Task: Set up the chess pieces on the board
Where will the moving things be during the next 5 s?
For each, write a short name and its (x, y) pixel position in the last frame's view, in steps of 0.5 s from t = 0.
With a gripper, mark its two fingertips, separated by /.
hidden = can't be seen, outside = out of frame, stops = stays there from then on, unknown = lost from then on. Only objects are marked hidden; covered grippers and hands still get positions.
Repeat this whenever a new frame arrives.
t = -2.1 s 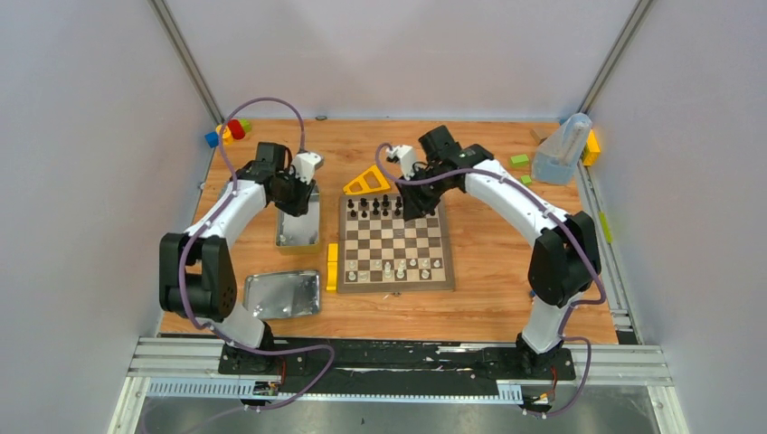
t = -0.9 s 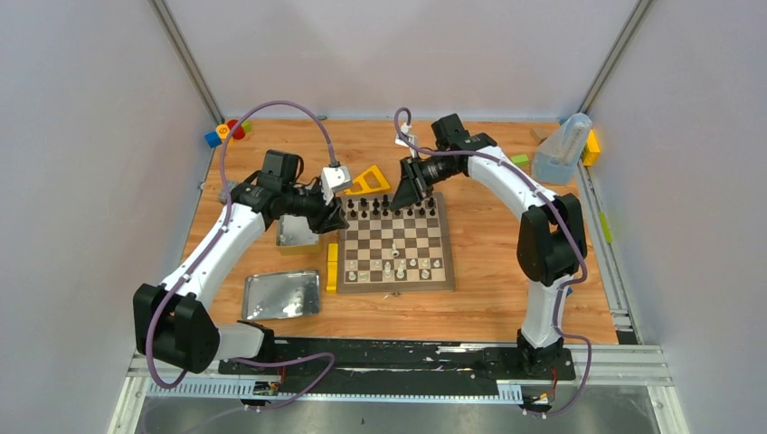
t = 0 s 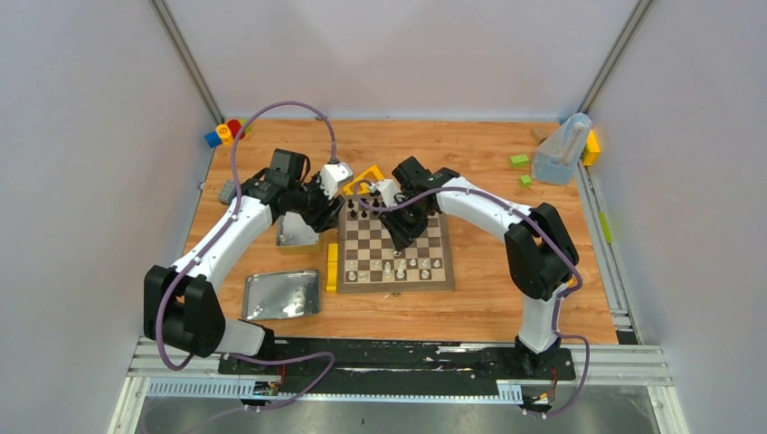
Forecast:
robot's left gripper: (330, 211)/(339, 225) (324, 209)/(336, 224) (302, 200)/(319, 214) (297, 188)/(321, 204) (321, 209)/(338, 223) (355, 221)/(371, 245) (340, 208)/(359, 234) (307, 197)/(332, 221) stops
robot's right gripper: (398, 250)/(404, 242) (395, 255)/(402, 247) (394, 245)/(401, 238) (394, 234)/(400, 228) (396, 228)/(402, 222) (414, 221)/(421, 216) (395, 243)/(405, 234) (389, 257)/(400, 248) (390, 253)/(399, 246) (394, 252)/(402, 244) (397, 251)/(403, 244)

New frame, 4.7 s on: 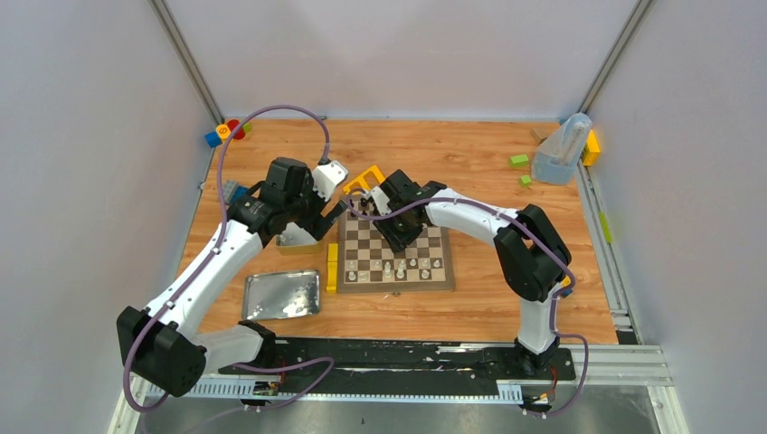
white chess piece: (399, 254) (400, 254) (400, 254) (402, 236) (403, 211) (395, 213) (394, 213) (394, 214) (394, 214) (394, 216) hidden
robot's left gripper: (305, 199)/(330, 223) (305, 199)/(330, 223) (305, 199)/(330, 223) (306, 198)/(331, 221) (354, 195)/(370, 211) (385, 205)/(392, 208) (391, 210)/(394, 209) (394, 209)/(395, 208) (396, 210)/(396, 210) (394, 212)/(394, 212) (392, 228)/(392, 228)
robot's right gripper: (395, 251)/(403, 244) (398, 250)/(404, 244) (400, 251)/(406, 246) (406, 241)/(410, 237) (404, 219)/(407, 215) (398, 220)/(400, 216) (397, 220)/(399, 215) (397, 220)/(399, 215) (397, 220)/(399, 216) (397, 224)/(402, 212) (427, 219)/(437, 203)

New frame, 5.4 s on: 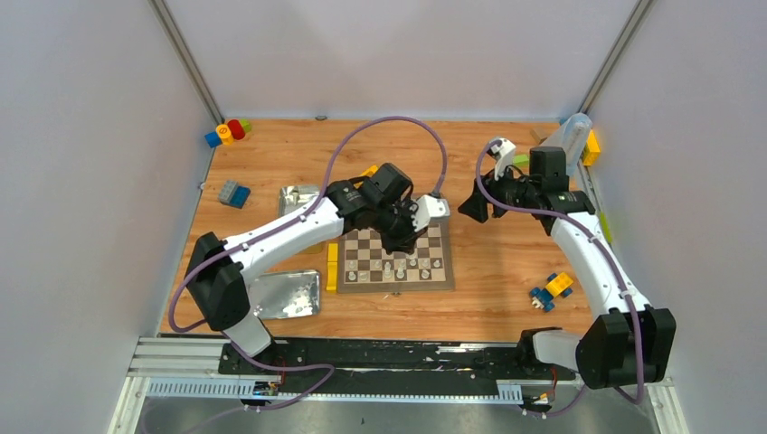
robot's left gripper: (412, 250)/(412, 250) (417, 267)/(417, 267) (419, 269)/(419, 269) (417, 272)/(417, 272) (417, 274)/(417, 274) (416, 271)/(416, 274) (415, 266)/(416, 276) (404, 238)/(407, 256) (306, 195)/(321, 206) (285, 199)/(299, 203) (291, 198)/(301, 200)

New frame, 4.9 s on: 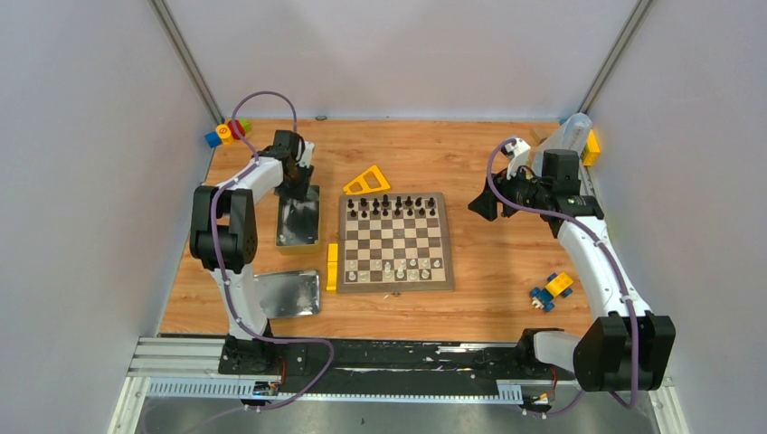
white chess piece: hidden hidden hidden (297, 213) (361, 215) hidden hidden hidden hidden (411, 200) (414, 193)
robot's left gripper: (290, 198)/(301, 200) (291, 201)/(300, 202) (294, 201)/(297, 202) (295, 210)/(296, 210) (358, 209)/(359, 210) (391, 230)/(392, 230) (390, 227)/(391, 228) (389, 227)/(390, 228) (385, 216)/(394, 238) (385, 182)/(398, 208) (408, 179)/(415, 199)
robot's right gripper: (469, 205)/(484, 196) (469, 206)/(483, 197) (468, 206)/(483, 197) (464, 208)/(477, 199) (429, 203)/(433, 197) (403, 215)/(404, 211) (396, 223)/(397, 220) (392, 226)/(393, 225) (393, 224)/(394, 223) (416, 198)/(416, 197) (421, 186)/(420, 186)

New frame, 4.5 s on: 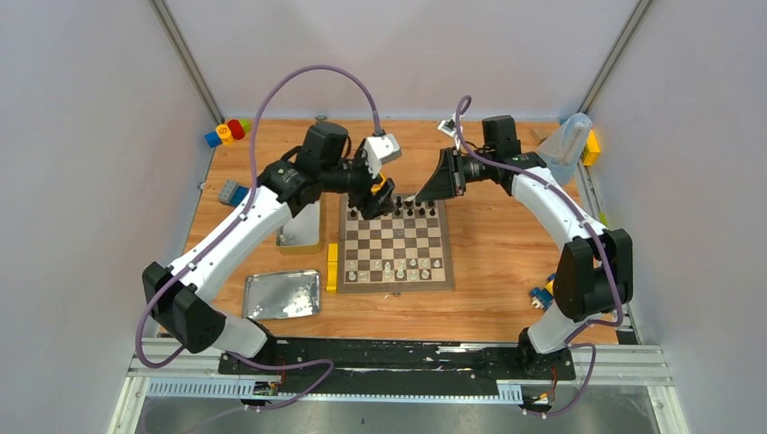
white chess piece: (411, 200) (414, 193) (418, 186) (419, 185) (421, 186) (421, 188) (421, 188) (421, 188) (420, 191) (418, 195) (411, 200)
robot's left gripper: (384, 183)/(398, 209) (408, 178)/(415, 199) (417, 179)/(420, 193) (418, 183)/(421, 194) (418, 184)/(420, 188) (419, 186)/(420, 187) (419, 186)/(420, 188) (418, 187)/(419, 189) (417, 189)/(418, 190) (414, 195)/(414, 196) (408, 199)/(409, 199)
robot's right gripper: (415, 199)/(415, 198) (421, 187)/(420, 186) (421, 183)/(420, 183) (423, 183)/(422, 183) (424, 184)/(423, 184) (424, 186)/(423, 185) (424, 186)/(423, 185) (424, 185)/(423, 185) (424, 188)/(423, 188) (419, 197)/(419, 196) (418, 203)/(417, 201)

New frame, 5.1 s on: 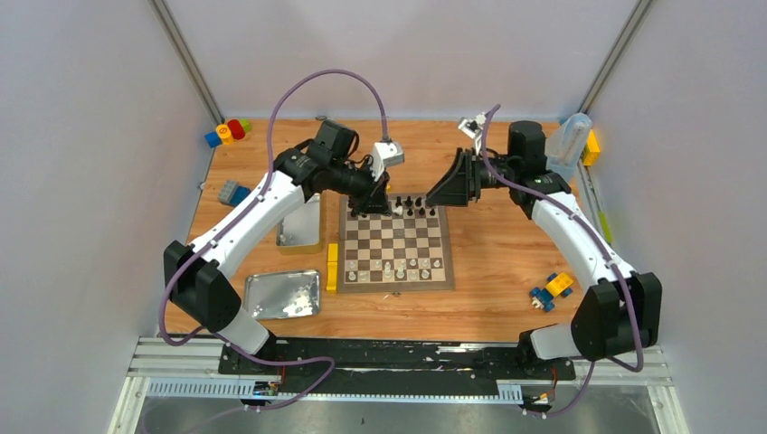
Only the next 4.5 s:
white chess piece: (397, 210) hidden hidden hidden (375, 274) stops
robot's left gripper: (392, 212)/(392, 212) (367, 247)/(367, 248) (367, 265)/(367, 266) (371, 268)/(371, 269) (371, 270)/(371, 270) stops
robot's right gripper: (427, 199)/(427, 194) (471, 192)/(476, 185) (479, 193)/(485, 186) stops

